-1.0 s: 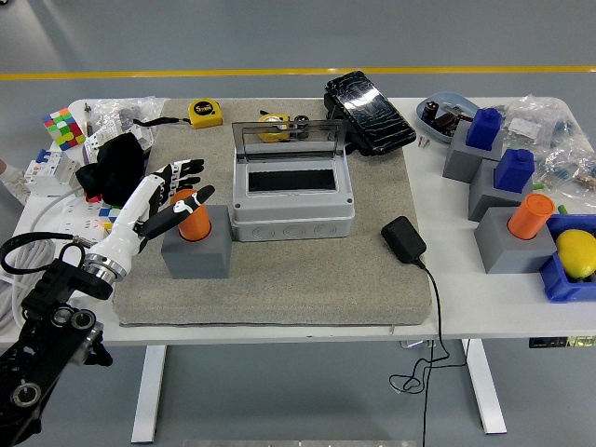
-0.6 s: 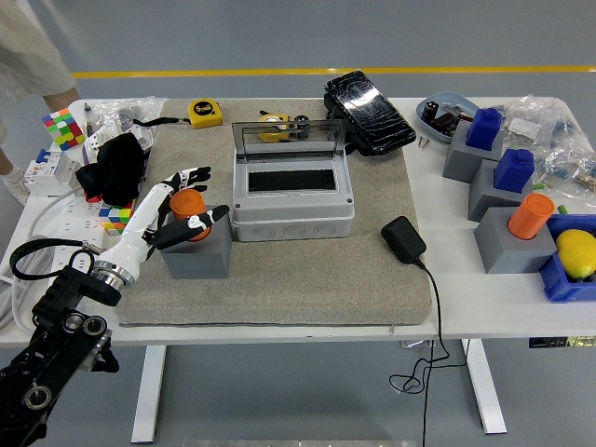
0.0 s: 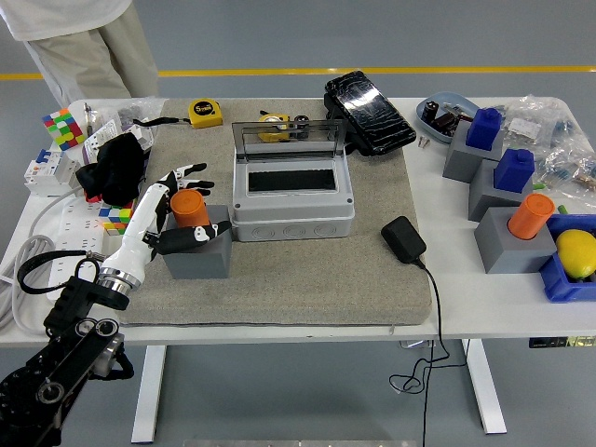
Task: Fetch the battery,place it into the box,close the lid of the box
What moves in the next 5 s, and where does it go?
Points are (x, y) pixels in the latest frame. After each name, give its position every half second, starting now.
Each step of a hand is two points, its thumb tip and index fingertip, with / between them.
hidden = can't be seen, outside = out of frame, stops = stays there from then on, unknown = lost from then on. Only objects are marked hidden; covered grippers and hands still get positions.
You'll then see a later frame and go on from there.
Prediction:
orange cylindrical battery: (191, 215) (190, 218) (191, 220) (193, 214) (246, 178) (295, 174) (314, 177) (303, 175) (291, 181) (269, 183) (269, 183)
black and white robot hand: (229, 223)/(205, 166) (232, 217)/(212, 177) (240, 211)/(210, 198) (243, 200)/(214, 198) (298, 188)/(268, 164) (341, 197)/(330, 158) (350, 208)/(352, 164) (334, 205)/(341, 156) (333, 206)/(356, 141) (365, 194)/(379, 116) (349, 166)/(347, 90)
human hand on the left: outside (31, 88)/(31, 97) (96, 36)/(96, 43) (149, 24)/(147, 31) (133, 47)/(131, 53) (129, 47)/(128, 53) (130, 52)/(129, 59) (130, 54)/(129, 61) (131, 54)/(130, 61) (134, 55)/(133, 62) (137, 55)/(136, 63)
human hand on the right: outside (276, 8)/(279, 17) (264, 90)/(273, 110) (273, 123)/(283, 146) stops

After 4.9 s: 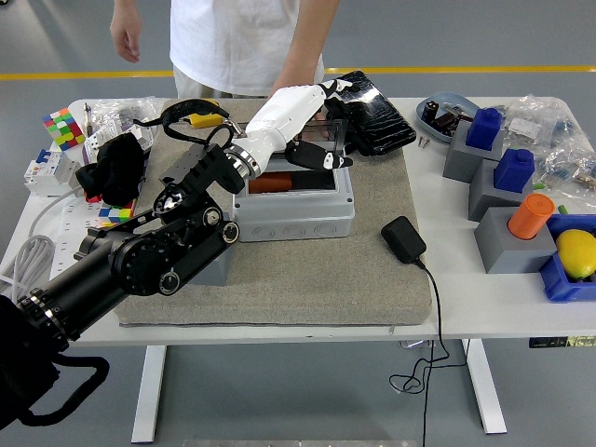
transparent box lid: (289, 140) (290, 142) (291, 149) (292, 172) stops
black and white robot hand: (351, 162)/(351, 84) (339, 181)/(329, 113) (338, 195)/(331, 129) (347, 225)/(344, 163) (326, 203)/(316, 147) (252, 148)/(228, 108) (169, 127)/(140, 101) (150, 129)/(120, 104) (151, 128)/(118, 98) stops
human hand on the left: (137, 55)/(136, 62) (139, 56)/(138, 63) (142, 57)/(141, 63) (160, 34)/(157, 40) outside outside outside outside outside outside outside
human hand on the right: (269, 123)/(282, 146) (269, 123)/(282, 146) (271, 124)/(282, 146) (270, 122)/(282, 142) (264, 114)/(283, 129) outside outside outside outside outside outside

